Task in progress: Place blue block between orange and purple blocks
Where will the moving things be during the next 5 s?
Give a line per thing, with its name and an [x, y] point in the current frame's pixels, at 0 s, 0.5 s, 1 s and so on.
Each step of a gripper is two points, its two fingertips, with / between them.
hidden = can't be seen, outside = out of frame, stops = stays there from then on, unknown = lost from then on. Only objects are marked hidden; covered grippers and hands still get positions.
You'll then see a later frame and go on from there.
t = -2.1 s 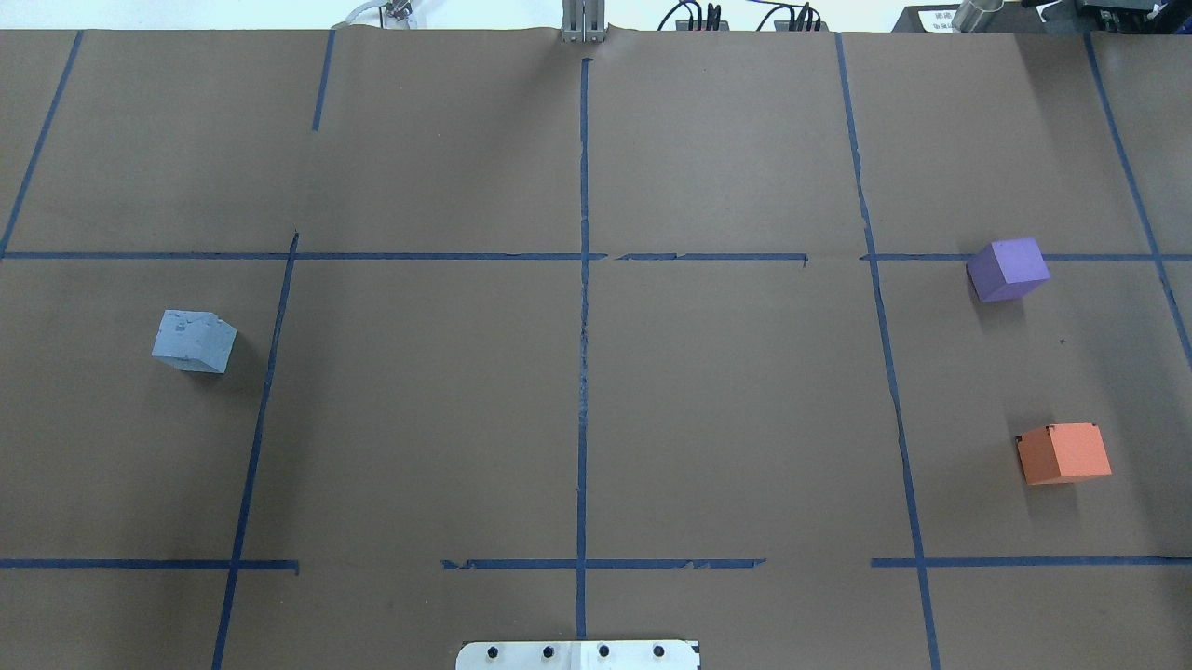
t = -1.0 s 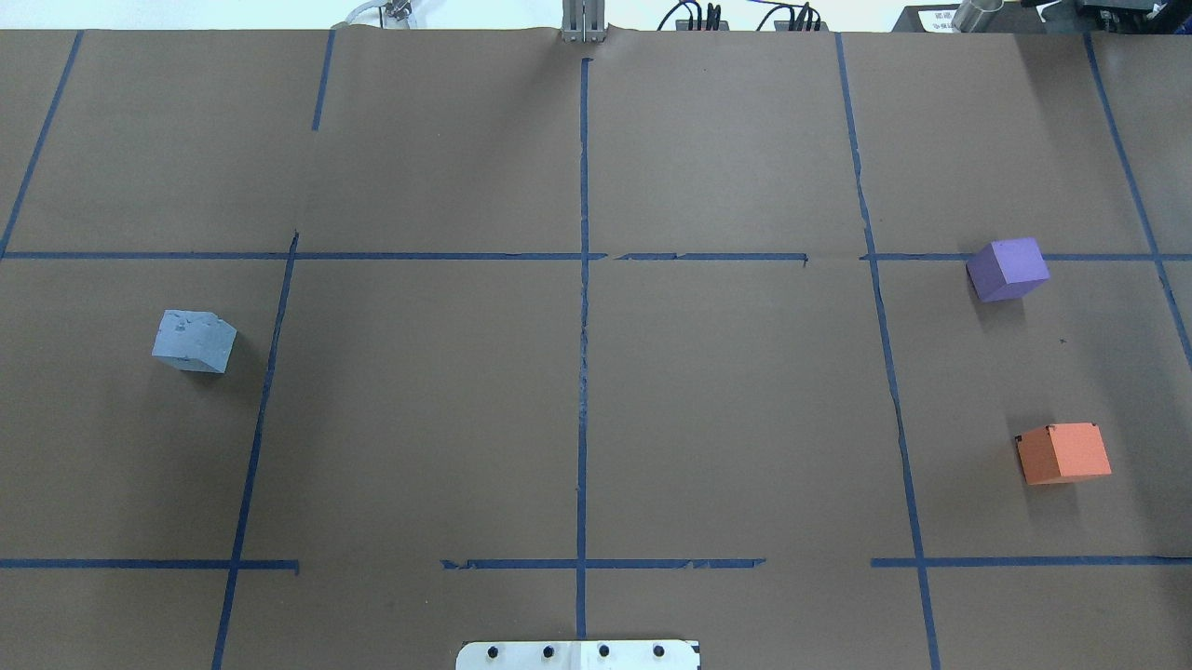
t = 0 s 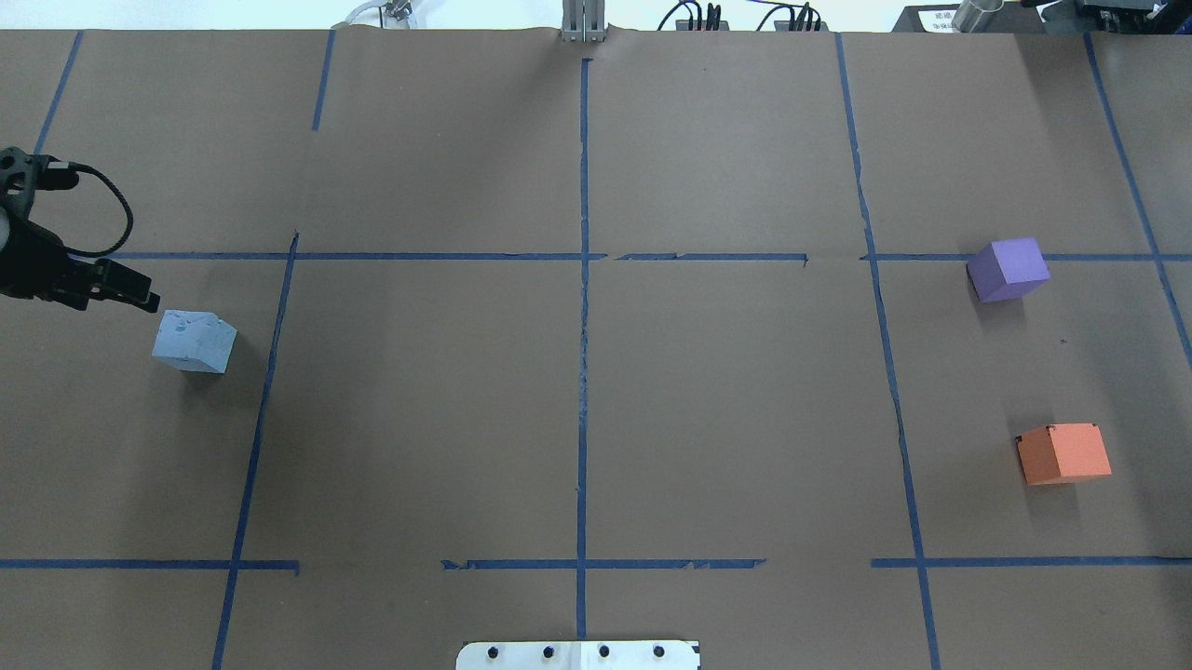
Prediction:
light blue block: [194, 341] [194, 341] [194, 341] [268, 319] [374, 292] [536, 327] [564, 355] stops
robot's left gripper: [84, 299]/[152, 302] [152, 332]/[218, 333] [168, 347]/[231, 350] [207, 333]/[249, 336] [360, 301]/[403, 303] [520, 336]/[562, 335] [540, 367]/[591, 366] [515, 318]/[586, 314] [346, 240]/[420, 251] [37, 196]/[112, 219] outside
robot's right gripper: outside outside outside outside outside outside outside outside outside [1056, 296]/[1131, 297] [768, 324]/[847, 330]

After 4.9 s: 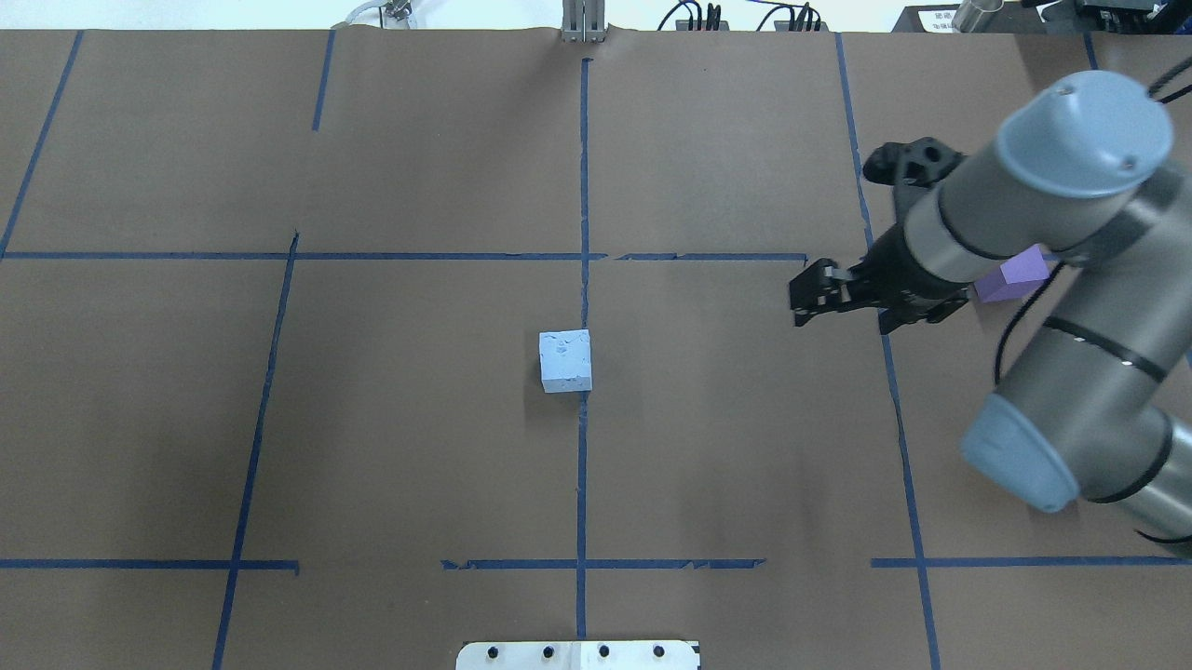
light blue block: [564, 361] [564, 361] [565, 361] [565, 361] [566, 361] [668, 333] [803, 300] [957, 334] [1051, 357] [1044, 361] [1037, 366]
robot's right gripper: [793, 320]/[872, 326] [613, 347]/[691, 350] [526, 345]/[600, 348] [533, 361]/[602, 359] [540, 372]/[600, 368] [578, 333]/[621, 332] [775, 305]/[818, 300] [976, 339]/[1019, 335] [1034, 367]/[1077, 365] [1028, 365]/[1072, 364] [1019, 343]/[1087, 340]

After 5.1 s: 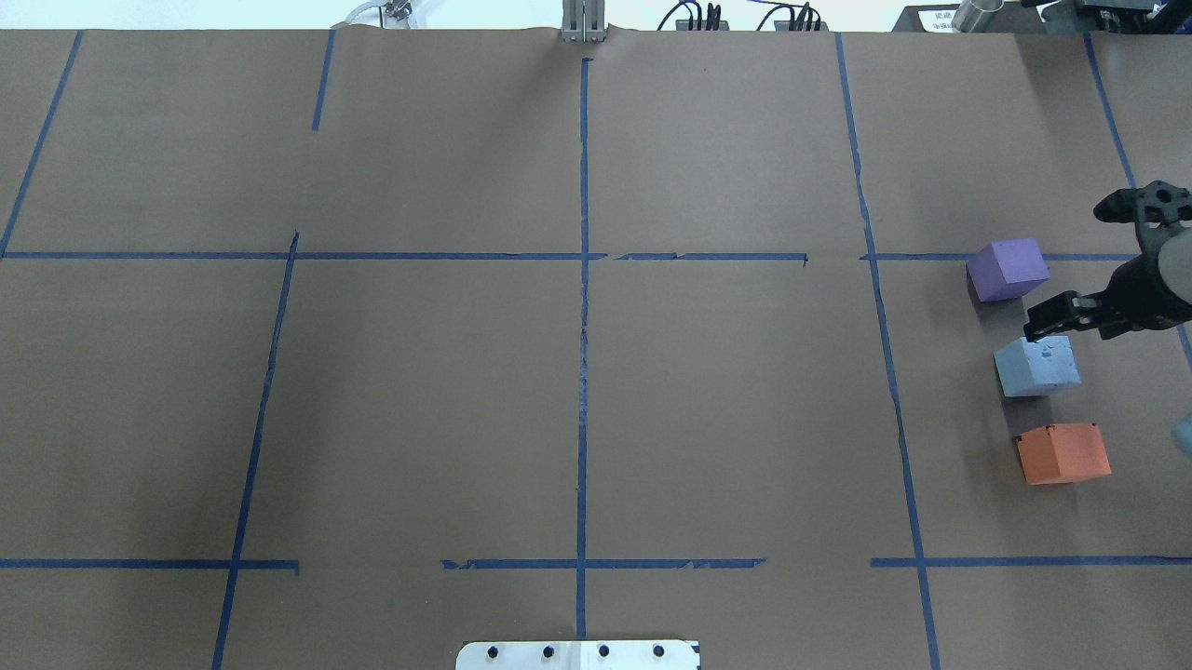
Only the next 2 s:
robot's right gripper: [1032, 334]/[1101, 331] outside outside outside outside

